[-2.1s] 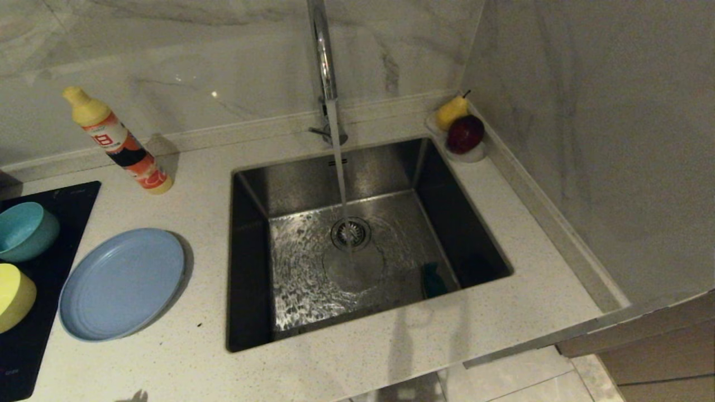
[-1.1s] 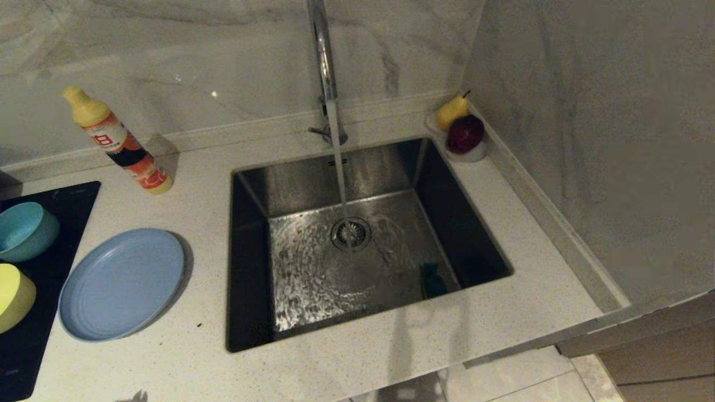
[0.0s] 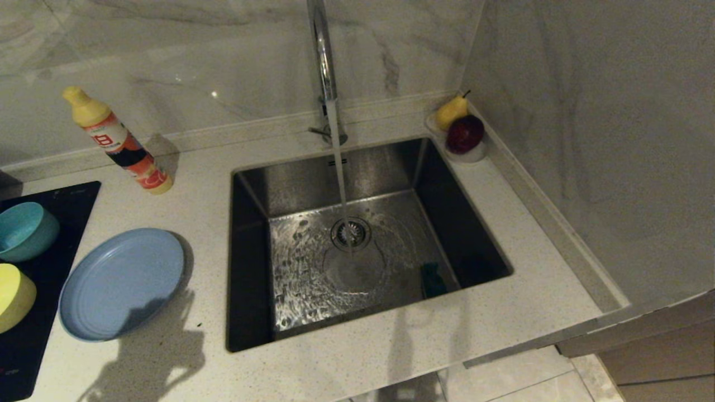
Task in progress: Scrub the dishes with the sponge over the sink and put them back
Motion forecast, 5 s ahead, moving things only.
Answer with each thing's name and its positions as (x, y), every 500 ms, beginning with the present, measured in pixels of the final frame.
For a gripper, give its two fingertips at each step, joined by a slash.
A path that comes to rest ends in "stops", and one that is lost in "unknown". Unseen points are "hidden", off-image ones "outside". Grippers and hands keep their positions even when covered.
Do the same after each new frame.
robot's left gripper: outside (133, 140)/(133, 140) (262, 156)/(262, 156) (289, 155)/(289, 154) (297, 158)/(298, 158) (301, 161)/(302, 161) (305, 146)/(306, 146) (307, 145)/(307, 144) (302, 138)/(302, 138) (303, 138)/(303, 137) (311, 135)/(311, 134)

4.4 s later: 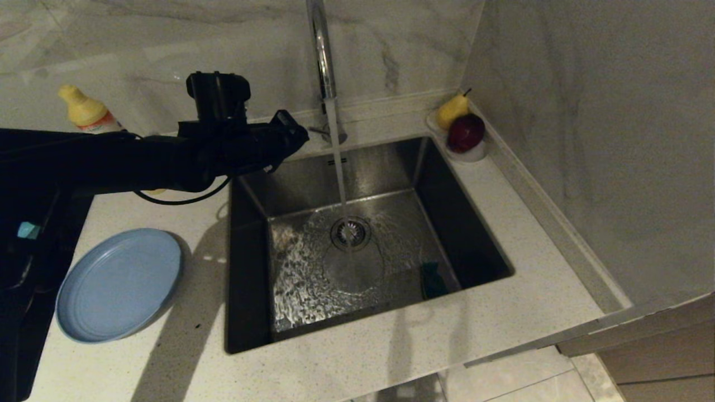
robot's left gripper: (303, 138)/(303, 137) (310, 135)/(310, 135) (312, 137)/(312, 137) (312, 132)/(312, 131) (313, 133)/(313, 133) (310, 133)/(311, 132) (310, 127)/(310, 127) (305, 125)/(305, 125) stops

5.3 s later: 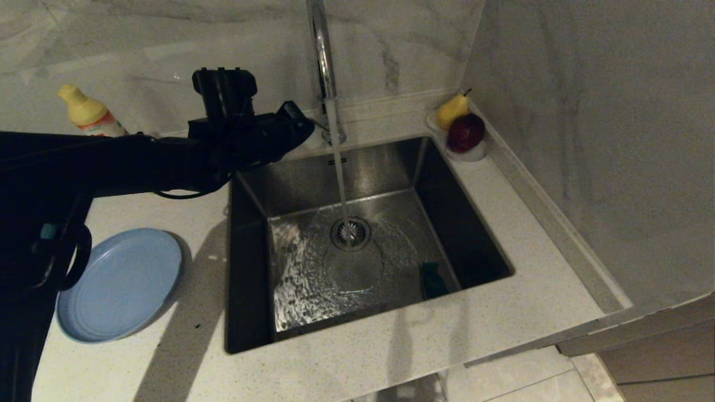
robot's left gripper: (307, 125)/(307, 125) (311, 125)/(311, 125) (312, 123)/(312, 123) (307, 120)/(308, 119) (300, 117)/(301, 116) (290, 107)/(290, 107) (176, 132)/(177, 132) outside outside outside outside

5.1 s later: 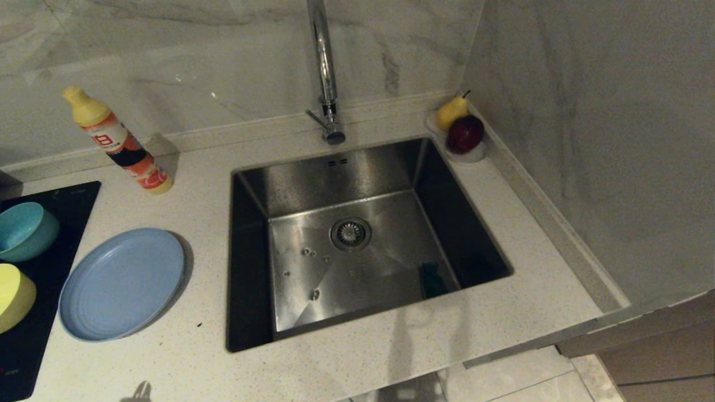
robot's left gripper: outside outside outside outside outside outside outside outside/(18, 278) outside/(32, 280) outside/(42, 287) outside/(28, 295)

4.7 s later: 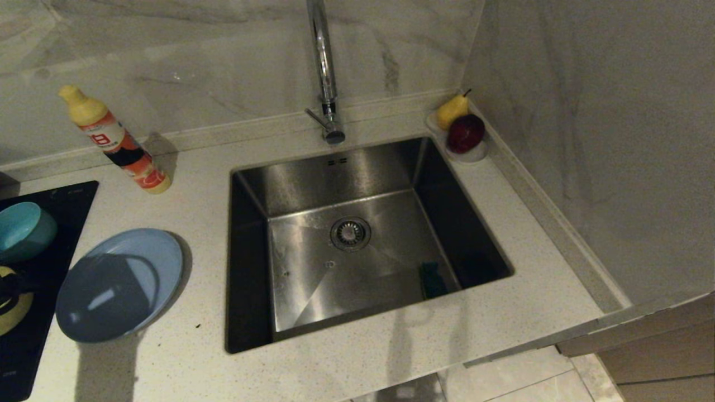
yellow bowl: (5, 300) (2, 307) (0, 313) (4, 270) (58, 269) (86, 267) (92, 273) (97, 272) stops
robot's left gripper: outside/(40, 287) (12, 310)/(17, 307) (1, 290)/(2, 289) (6, 238)/(6, 238) (83, 241)/(84, 241) (120, 243)/(121, 243) (120, 254)/(121, 253) (123, 259)/(136, 254) (91, 225)/(133, 204) (25, 231)/(87, 194) outside/(64, 182)

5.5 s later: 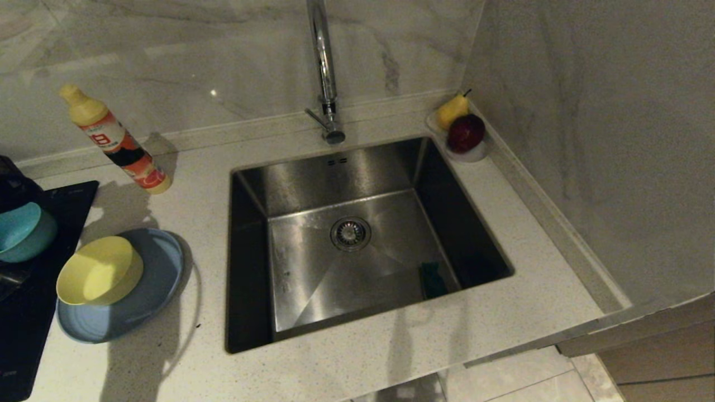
teal bowl: (21, 232) (21, 232) (21, 232) (21, 232) (21, 232) (21, 232) (21, 232) (21, 232) (20, 229) (17, 224) (14, 219)
robot's left gripper: (4, 208)/(36, 191) (6, 201)/(7, 200) outside/(33, 190) outside/(50, 191) (9, 216)/(64, 193) (17, 225)/(73, 202) (21, 232)/(76, 208) (21, 232)/(76, 208) (25, 232)/(71, 212) (46, 222)/(48, 221) (35, 205)/(38, 204)

